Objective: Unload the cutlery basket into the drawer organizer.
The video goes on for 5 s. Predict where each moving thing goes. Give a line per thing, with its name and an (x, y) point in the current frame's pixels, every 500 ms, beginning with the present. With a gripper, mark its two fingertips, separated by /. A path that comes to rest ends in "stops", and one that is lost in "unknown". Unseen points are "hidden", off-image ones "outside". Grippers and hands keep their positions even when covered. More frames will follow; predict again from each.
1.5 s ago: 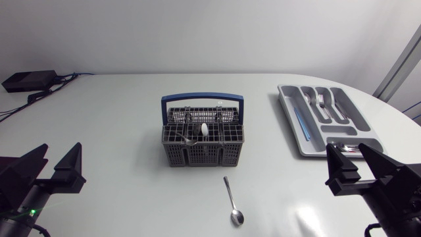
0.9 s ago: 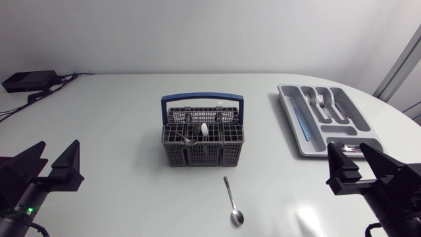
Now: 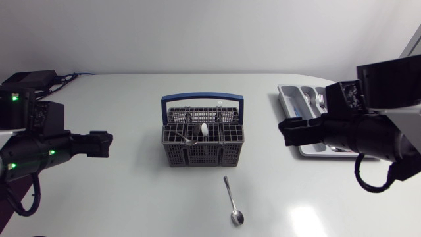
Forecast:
long-handled steel teaspoon: (234, 203) (234, 203) (234, 203) (233, 204) (233, 204) (233, 204) (232, 204) (228, 204) (242, 201) (285, 166) (334, 151)
robot's left gripper: (82, 141)/(115, 142) (98, 149)/(129, 155) (108, 153)/(137, 161) (109, 152)/(138, 160) (110, 153)/(139, 162) (111, 153)/(140, 162) (112, 154)/(141, 164) stops
robot's right gripper: (278, 127)/(310, 124) (237, 162)/(265, 155) (231, 191)/(254, 182) (227, 199)/(240, 194) (225, 200)/(234, 196) (231, 202)/(239, 198) (233, 211)/(241, 207) (231, 209)/(233, 208) (244, 207)/(244, 207) (283, 172)/(283, 172) (328, 154)/(328, 154)

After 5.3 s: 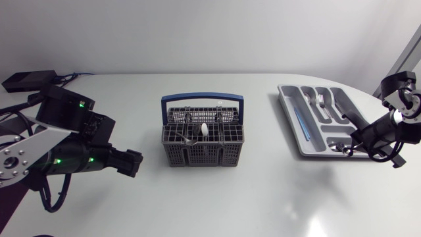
long-handled steel teaspoon: (359, 147) (355, 148) (352, 148) stops
robot's left gripper: (115, 155)/(144, 165) (116, 155)/(144, 165) (116, 155)/(145, 165) (119, 153)/(147, 164) (137, 138)/(165, 152) (166, 127)/(192, 151) (178, 140)/(198, 168) (182, 139)/(199, 163) (184, 139)/(198, 158) (190, 142)/(200, 157) (193, 142)/(200, 151)
robot's right gripper: (352, 150)/(352, 150) (350, 148)/(350, 148) (341, 137)/(349, 147) (319, 114)/(340, 130) (287, 103)/(312, 117) (261, 111)/(283, 120) (249, 129)/(272, 124) (248, 134)/(270, 127) stops

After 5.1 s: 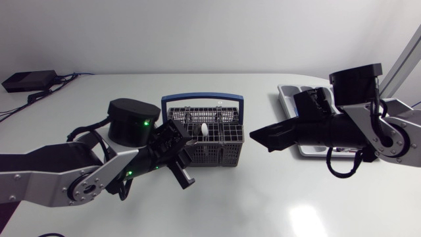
robot's left gripper: (192, 143)/(198, 152) (193, 144)/(197, 150) (195, 142)/(198, 146) (187, 138)/(197, 149) (182, 134)/(197, 153) (185, 143)/(198, 162) (186, 142)/(196, 154) (190, 143)/(195, 149) (190, 145)/(193, 149) (190, 139)/(192, 141) (190, 135)/(191, 137)
robot's right gripper: (248, 136)/(270, 129) (249, 137)/(270, 130) (249, 140)/(271, 133) (249, 140)/(271, 133) (245, 144)/(268, 136) stops

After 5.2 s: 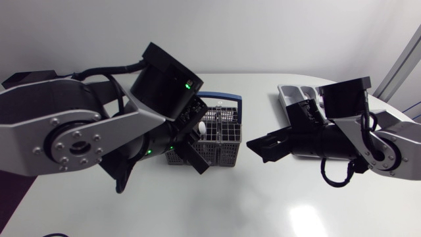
small steel spoon: hidden hidden (219, 147) (233, 167) (241, 185) (241, 186) (241, 187) (243, 190) (259, 185) (293, 168) (324, 152)
robot's left gripper: (190, 134)/(192, 136) (200, 137)/(202, 139) (219, 149)/(221, 151) (232, 170)/(234, 172) (240, 194)/(241, 197) (241, 196)/(242, 199) (238, 182)/(241, 188) (232, 141)/(250, 163) (212, 124)/(230, 138) (192, 126)/(211, 139) (187, 127)/(207, 140)
robot's right gripper: (245, 146)/(268, 137) (245, 161)/(266, 145) (247, 168)/(266, 142) (248, 210)/(253, 168) (242, 213)/(239, 177) (238, 200)/(237, 191) (236, 194)/(236, 193) (238, 200)/(238, 200) (254, 196)/(254, 196) (293, 181)/(293, 181) (331, 149)/(331, 149)

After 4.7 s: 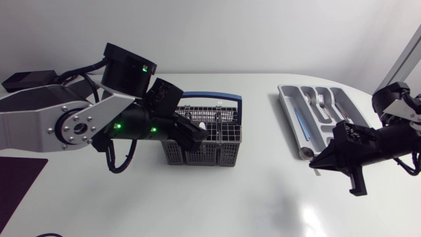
small steel spoon: (309, 160) (334, 147) (348, 141) (346, 145) (345, 145) (345, 145) hidden hidden hidden hidden hidden
robot's left gripper: (189, 128)/(209, 141) (187, 127)/(207, 140) (186, 126)/(206, 139) (185, 127)/(206, 140) (181, 127)/(203, 140) (186, 131)/(208, 143) (191, 130)/(214, 137) (198, 132)/(216, 136) (202, 134)/(213, 136) (207, 137)/(210, 138) (209, 135)/(210, 135)
robot's right gripper: (308, 169)/(308, 169) (341, 142)/(341, 142) (353, 143)/(353, 143) (355, 154)/(355, 138) (341, 148)/(345, 122) (308, 154)/(316, 127) (289, 167)/(298, 138) (280, 171)/(289, 142) (277, 179)/(285, 149) (276, 182)/(283, 151) (276, 185)/(284, 154)

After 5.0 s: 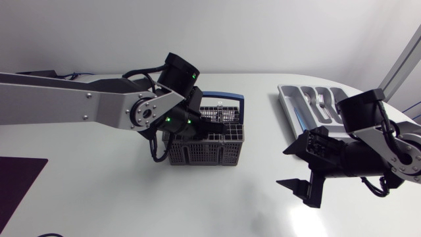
robot's left gripper: (209, 135)/(210, 135) (211, 124)/(215, 125) (198, 125)/(210, 128) (194, 131)/(219, 131) (196, 132)/(228, 132) (198, 132)/(229, 129) (199, 134)/(229, 127) (200, 137)/(229, 126) (201, 135)/(221, 127) (203, 134)/(211, 131) (204, 132)/(205, 131)

